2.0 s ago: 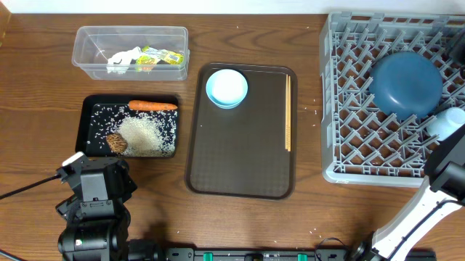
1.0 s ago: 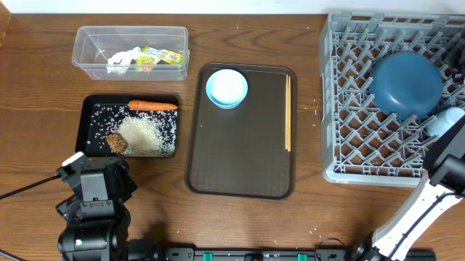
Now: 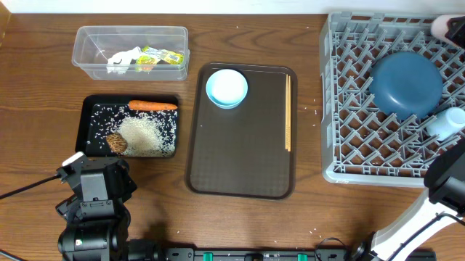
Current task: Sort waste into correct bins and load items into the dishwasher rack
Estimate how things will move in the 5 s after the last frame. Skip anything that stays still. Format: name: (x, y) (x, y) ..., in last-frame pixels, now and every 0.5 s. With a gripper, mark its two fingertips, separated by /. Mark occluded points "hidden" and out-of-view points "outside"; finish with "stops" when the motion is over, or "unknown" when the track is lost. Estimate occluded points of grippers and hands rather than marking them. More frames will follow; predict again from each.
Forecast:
pink cup: (448, 29) (439, 32) (440, 43) (442, 44) (446, 46) (449, 55) (450, 60) stops
robot's right gripper: (450, 21)/(450, 21) (445, 25)/(445, 25) (443, 39)/(443, 39) (434, 44)/(434, 44) (445, 52)/(445, 52) (450, 59)/(450, 59) outside outside outside outside outside

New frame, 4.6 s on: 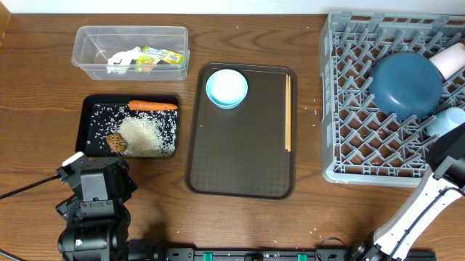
small light blue bowl: (227, 88) (227, 88) (227, 88) (227, 88) (227, 88) (227, 88) (227, 88) (227, 89) (229, 93) (231, 96) (246, 98)
robot's right gripper: outside outside outside (462, 43)/(462, 43) (443, 37)/(443, 37) outside (204, 70)/(230, 49) (199, 100)/(212, 84) (207, 110)/(220, 96) (216, 108)/(216, 108) (226, 100)/(226, 100)

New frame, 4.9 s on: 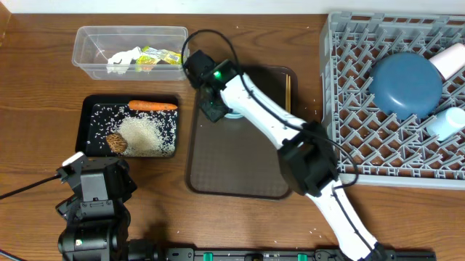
small light blue bowl: (232, 99) (299, 90) (365, 81) (381, 113) (380, 124) (372, 119) (368, 117) (373, 119) (378, 122) (383, 129) (388, 136)
robot's right gripper: (221, 107)/(221, 107) (283, 82)/(283, 82) (346, 80)/(346, 80) (371, 112)/(371, 112) (361, 118)/(361, 118) (360, 111)/(360, 111) (366, 114)/(366, 114) (375, 120)/(376, 120) (386, 124)/(388, 126) (394, 120)/(410, 129) (357, 119)/(376, 115)

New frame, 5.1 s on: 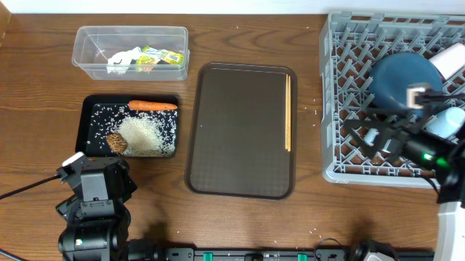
robot's right gripper: (343, 121)/(361, 112) (270, 128)/(293, 118) (248, 110)/(280, 105) (230, 91)/(262, 83) (246, 102)/(277, 101) (256, 103)/(287, 103) (258, 103)/(290, 106) (257, 104)/(289, 107) stops

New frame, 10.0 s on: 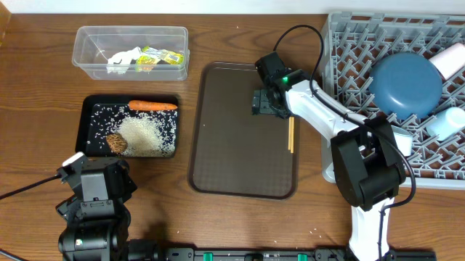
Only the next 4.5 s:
wooden chopstick: (290, 112) (290, 112) (287, 112) (274, 111) (300, 96) (326, 81) (345, 72) (340, 90) stops
robot's right gripper: (260, 106)/(291, 108) (260, 108)/(291, 110) (259, 108)/(289, 111) (272, 107)/(278, 108) (273, 109)/(273, 109) (305, 81)/(305, 81) (350, 64)/(350, 64) (339, 66)/(356, 68) (289, 69)/(315, 69) (261, 104)/(292, 104)

